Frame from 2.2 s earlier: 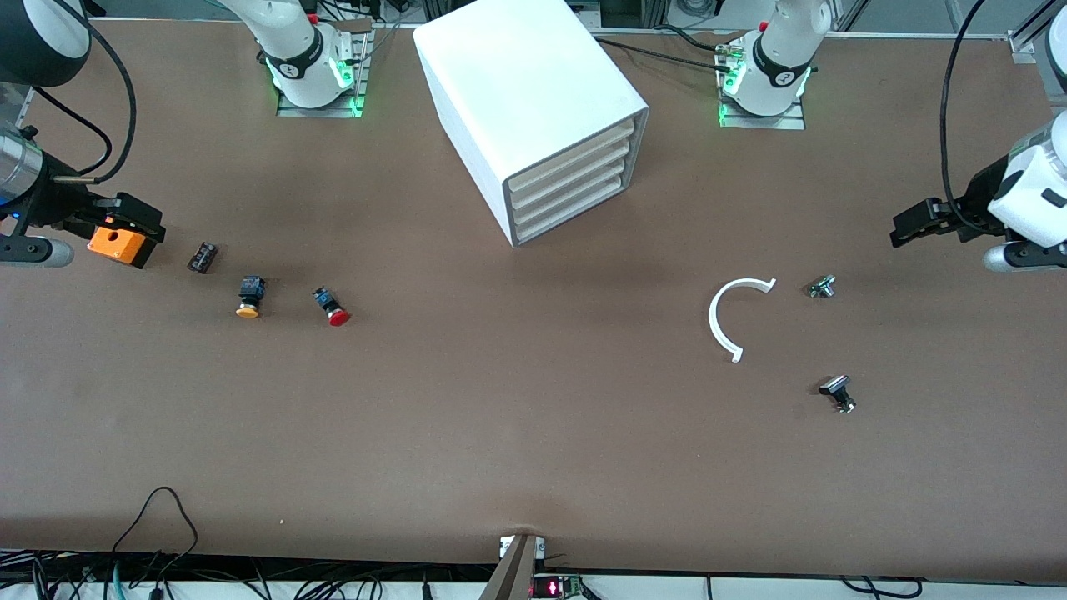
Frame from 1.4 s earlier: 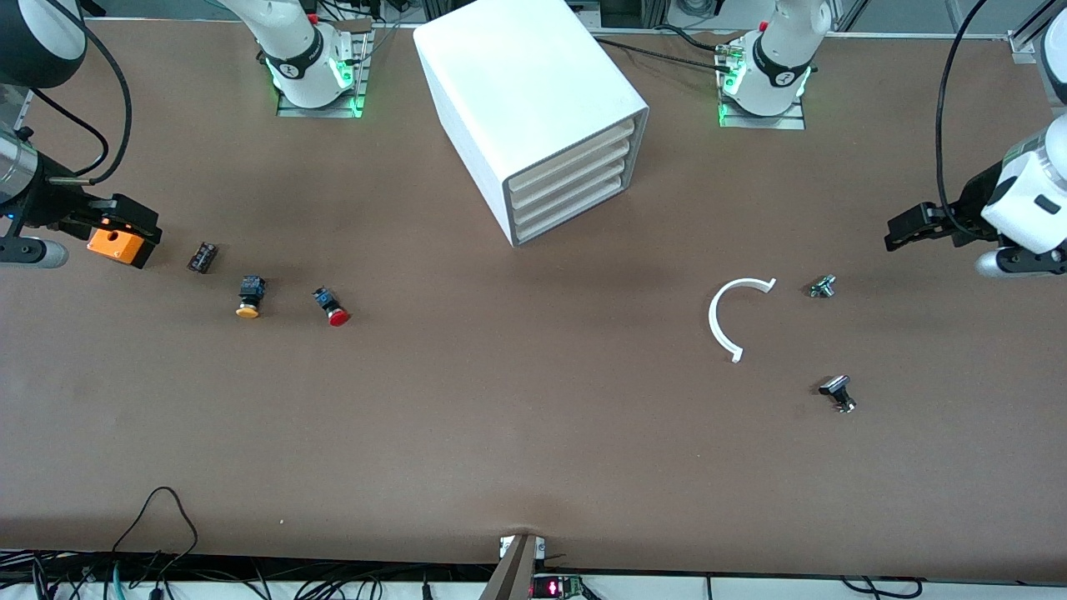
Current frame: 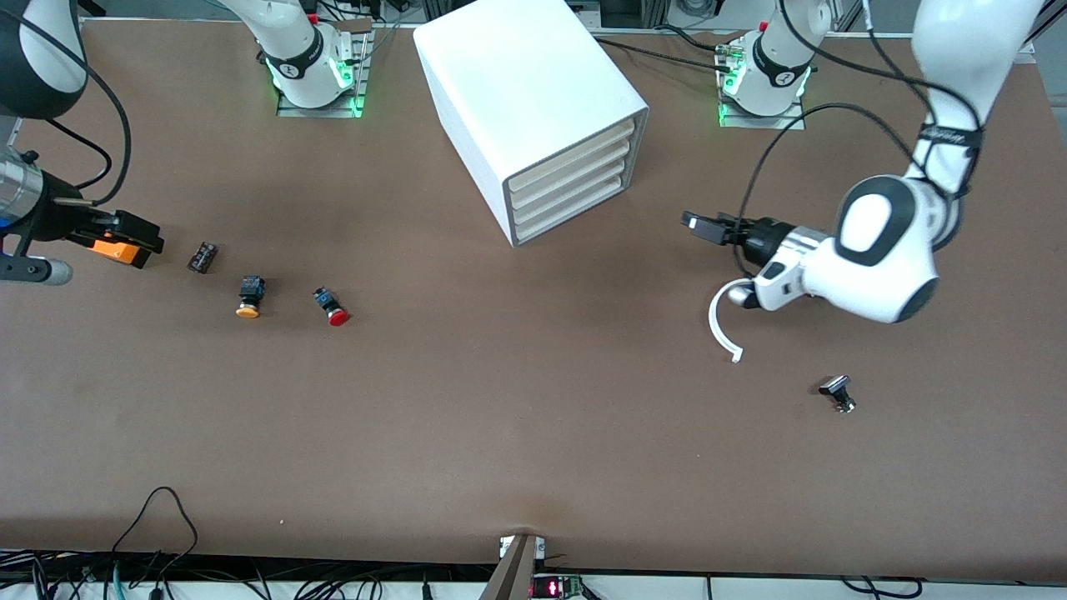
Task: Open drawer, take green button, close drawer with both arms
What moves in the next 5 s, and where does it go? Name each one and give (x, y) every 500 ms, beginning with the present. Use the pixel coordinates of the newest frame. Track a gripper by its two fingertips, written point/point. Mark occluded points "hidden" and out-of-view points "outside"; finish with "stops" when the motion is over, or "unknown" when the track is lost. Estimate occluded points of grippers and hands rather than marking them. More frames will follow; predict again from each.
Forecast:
white drawer: (545, 158) (545, 158) (545, 158) (545, 158) (549, 164) (564, 187) (579, 209) (590, 227) stops
robot's left gripper: (686, 218)/(717, 218) (624, 218)/(648, 227) (590, 189)/(607, 203) (585, 174)/(599, 187) (584, 173)/(587, 176) (597, 198)/(599, 200) (633, 256)/(635, 258) (648, 275)/(661, 288) (746, 282)/(783, 316) (878, 215)/(938, 248) (915, 191)/(986, 191)
robot's right gripper: (95, 241)/(157, 246) (116, 257)/(176, 262) (134, 277)/(194, 277) (153, 280)/(210, 277) (183, 290)/(237, 285) (189, 298)/(242, 293) (210, 316)/(259, 303) (239, 339)/(288, 319) (337, 347)/(379, 313) (445, 312)/(477, 269) (502, 292)/(522, 243)

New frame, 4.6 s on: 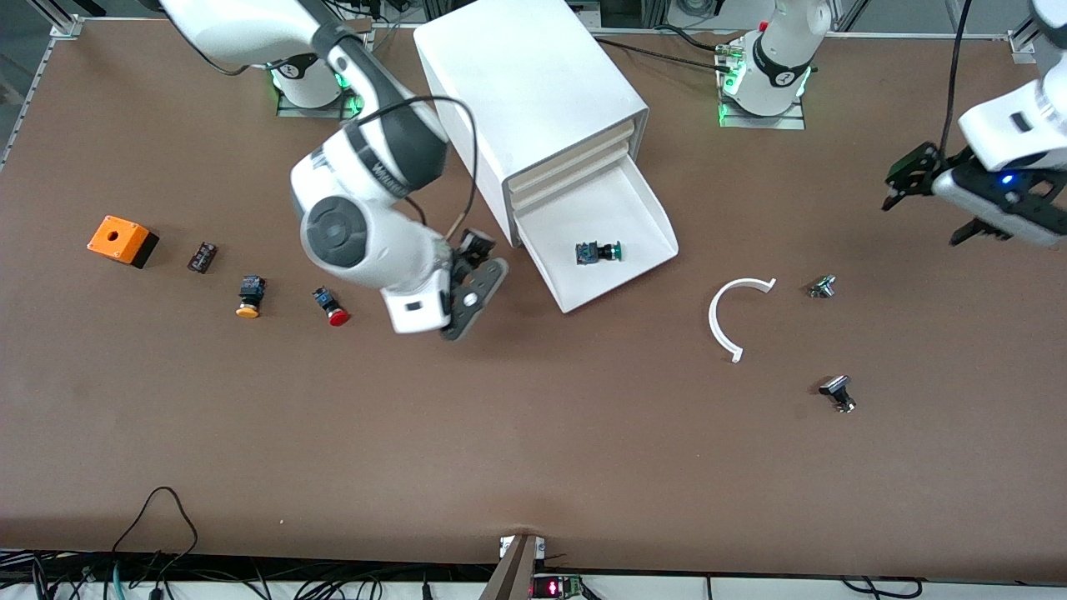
green push button: (598, 252) (598, 252) (598, 252) (598, 252) (598, 252) (598, 252) (598, 252) (598, 252) (595, 260) (585, 269) (570, 273)
robot's left gripper: (889, 207)/(952, 237) (915, 190)/(986, 188) (926, 184)/(996, 178) (936, 210)/(1002, 202) (933, 228)/(997, 221) (934, 231)/(999, 226) (935, 230)/(1001, 227) (934, 229)/(1002, 228) stops
robot's right gripper: (457, 307)/(487, 263) (501, 295)/(520, 245) (551, 264)/(556, 215) (572, 257)/(573, 211) (575, 260)/(577, 216) (577, 262)/(579, 220) (582, 266)/(583, 226) (586, 268)/(585, 234) (586, 269)/(586, 252) (583, 279)/(583, 261) (559, 280)/(563, 260)

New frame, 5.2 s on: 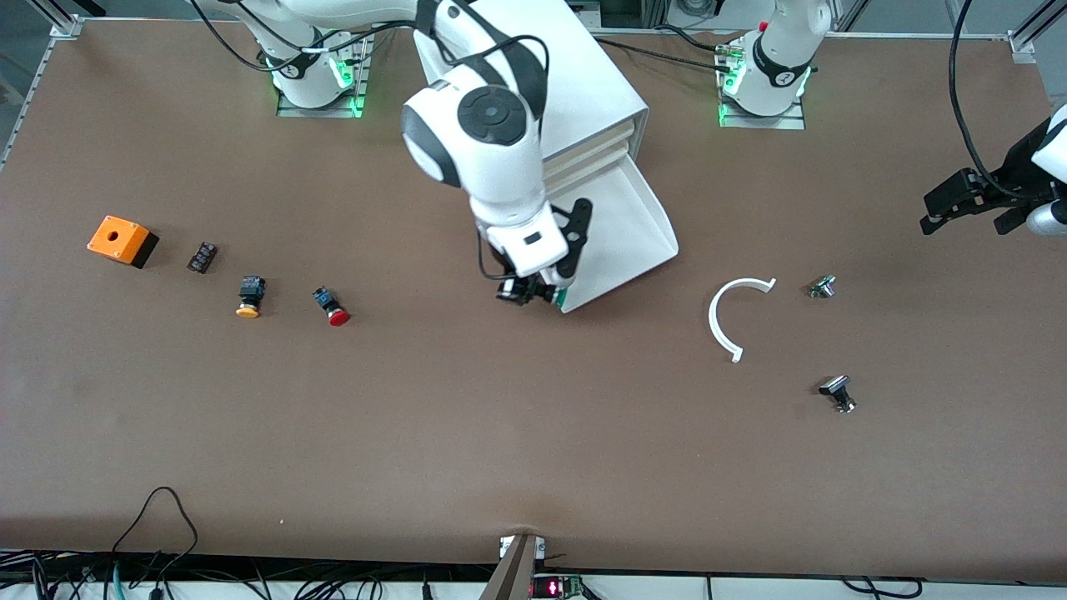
green push button: (535, 293) (475, 321) (382, 356) (387, 365) (413, 362) stops
robot's left gripper: (926, 229)/(995, 229) (925, 229)/(994, 229) (922, 230)/(991, 230) (922, 231)/(990, 231) (922, 231)/(990, 231) (911, 240)/(977, 241) (872, 267)/(929, 267) (781, 302)/(829, 292) (708, 316)/(750, 300) (649, 309)/(687, 290) (619, 290)/(657, 273)
robot's right gripper: (522, 301)/(528, 280) (454, 327)/(466, 307) (359, 355)/(375, 337) (360, 373)/(375, 356) (395, 366)/(407, 350) (395, 369)/(411, 347) (380, 385)/(410, 348) (374, 393)/(414, 359) (323, 361)/(371, 342) (245, 334)/(297, 330) (153, 292)/(208, 292)

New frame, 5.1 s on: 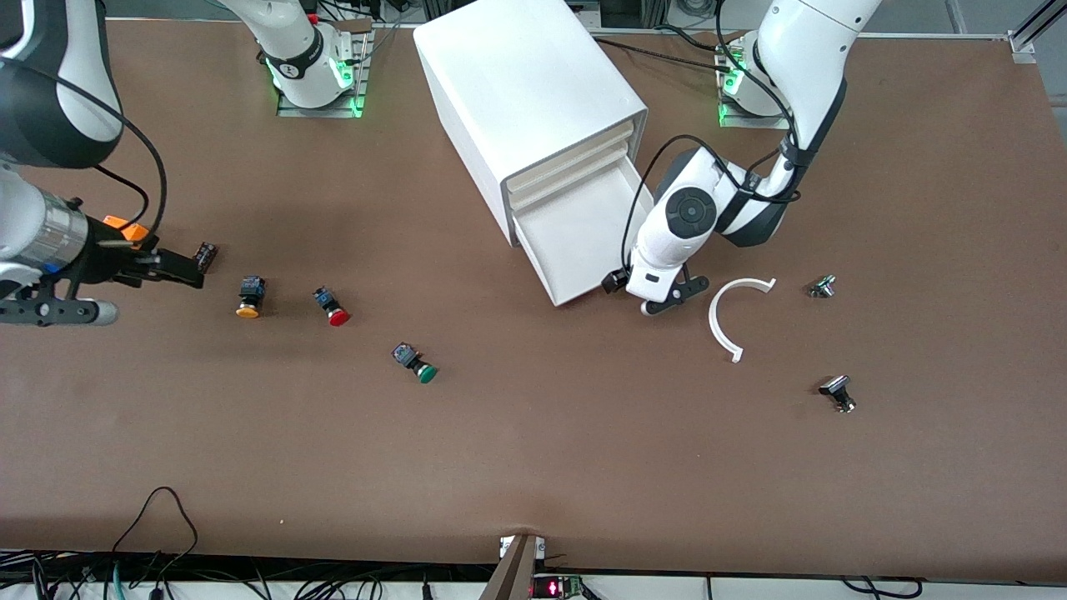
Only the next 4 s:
white drawer: (584, 218) (564, 187) (545, 158) stops
robot's left gripper: (613, 287)/(650, 269) (585, 255)/(622, 239) (567, 212)/(605, 197) (582, 233)/(620, 215) (665, 273)/(709, 259) (781, 232)/(838, 231) (855, 207)/(920, 216) (876, 223)/(942, 231) (887, 226)/(954, 231)
robot's right gripper: (142, 282)/(198, 283) (85, 242)/(148, 245) (55, 226)/(120, 229) (63, 224)/(127, 227) (62, 224)/(125, 229) (68, 225)/(131, 231) (80, 209)/(142, 213) stops

